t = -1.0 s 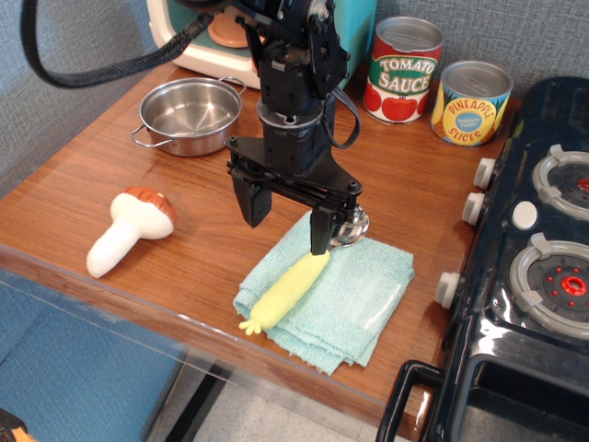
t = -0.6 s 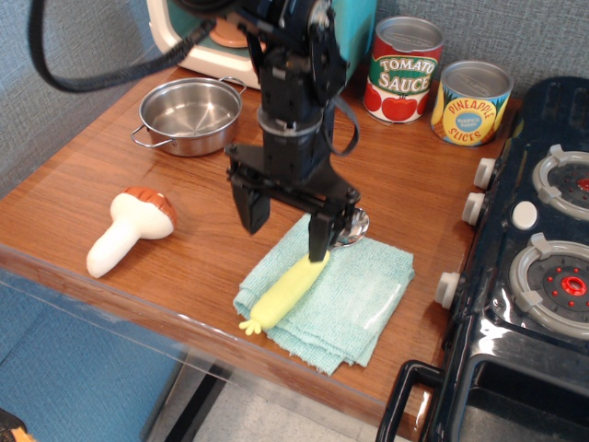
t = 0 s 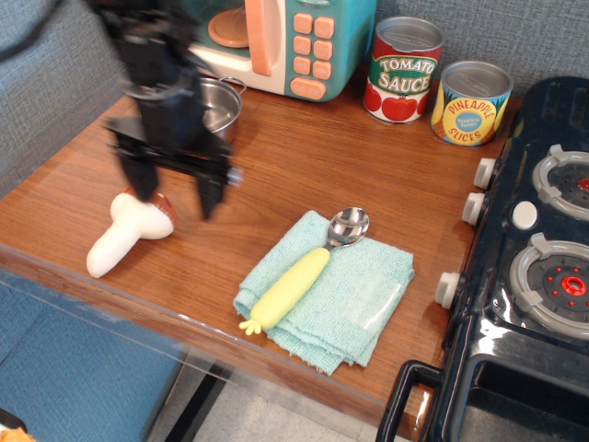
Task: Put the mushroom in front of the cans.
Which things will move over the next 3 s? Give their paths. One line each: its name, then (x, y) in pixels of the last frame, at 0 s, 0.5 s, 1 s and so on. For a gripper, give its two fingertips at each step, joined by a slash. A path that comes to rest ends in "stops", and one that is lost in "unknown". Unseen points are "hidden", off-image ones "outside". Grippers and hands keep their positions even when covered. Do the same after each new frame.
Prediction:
toy mushroom: (133, 228) (134, 229) (139, 229) (143, 230) (214, 206) (302, 176) (354, 158)
black robot gripper: (144, 199)/(207, 218) (93, 186)/(153, 198) (110, 198)/(163, 210) (126, 210)/(173, 223) (198, 188)/(246, 202) (284, 159)/(334, 172) (336, 142)/(387, 154)

